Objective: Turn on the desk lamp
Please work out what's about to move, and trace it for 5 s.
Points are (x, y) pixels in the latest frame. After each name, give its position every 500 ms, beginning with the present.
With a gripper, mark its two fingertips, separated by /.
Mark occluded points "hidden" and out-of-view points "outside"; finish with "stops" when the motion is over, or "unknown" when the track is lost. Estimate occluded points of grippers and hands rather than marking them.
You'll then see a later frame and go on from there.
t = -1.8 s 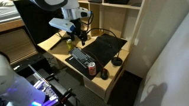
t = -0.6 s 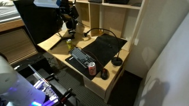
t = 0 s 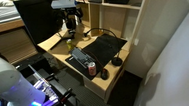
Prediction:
gripper: (81, 22)/(70, 22) (82, 24)/(72, 25) (93, 26)/(84, 28) (92, 26)/(84, 28) (100, 26)/(92, 29) (103, 25)/(95, 29) (103, 33)/(95, 35) (107, 38)/(99, 38) (107, 39)/(99, 40) (107, 41)/(100, 42) (109, 40)/(102, 41)

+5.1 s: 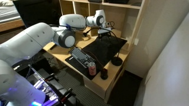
gripper: (109, 40)/(102, 41) (110, 41)/(104, 43) (113, 41)/(107, 43) (115, 43)/(108, 45) (114, 44)/(107, 45) (113, 44)/(106, 45) (111, 45)/(105, 47) (112, 46)/(105, 48) (109, 46)/(104, 49) (112, 45)/(106, 48) (112, 46)/(106, 49)

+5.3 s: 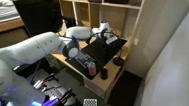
gripper: (112, 46)/(106, 49) (112, 46)/(107, 49) (109, 46)/(104, 49) (106, 48)/(101, 50) (106, 48)/(100, 50) (105, 49)/(100, 50) (104, 50)/(101, 50) (106, 49)/(105, 49) (111, 46)/(110, 47) (114, 45)/(113, 46) (112, 46)/(111, 47)

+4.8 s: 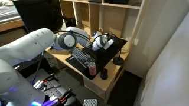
gripper: (113, 46)/(112, 47) (111, 46)/(109, 47) (110, 45)/(105, 48) (108, 43)/(102, 46) (108, 42)/(102, 44) (105, 44)/(99, 44) (107, 43)/(101, 44) (109, 46)/(103, 46) (110, 45)/(104, 45) (112, 45)/(105, 47) (110, 45)/(104, 47)

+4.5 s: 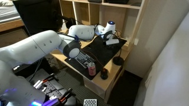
gripper: (112, 45)/(105, 47) (110, 45)/(104, 47) (110, 44)/(104, 46) (111, 45)/(105, 47) (111, 47)/(105, 49) (108, 48)/(102, 49) (106, 47)/(100, 48) (102, 48)/(96, 48) (102, 49)/(96, 48) stops

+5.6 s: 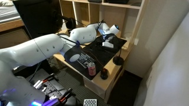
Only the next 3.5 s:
gripper: (101, 48)/(96, 47) (100, 48)/(97, 48) (99, 48)/(98, 48) (100, 49)/(97, 49) (101, 50)/(97, 49) (100, 50)/(99, 50) (100, 50)/(98, 50) (103, 46)/(98, 45)

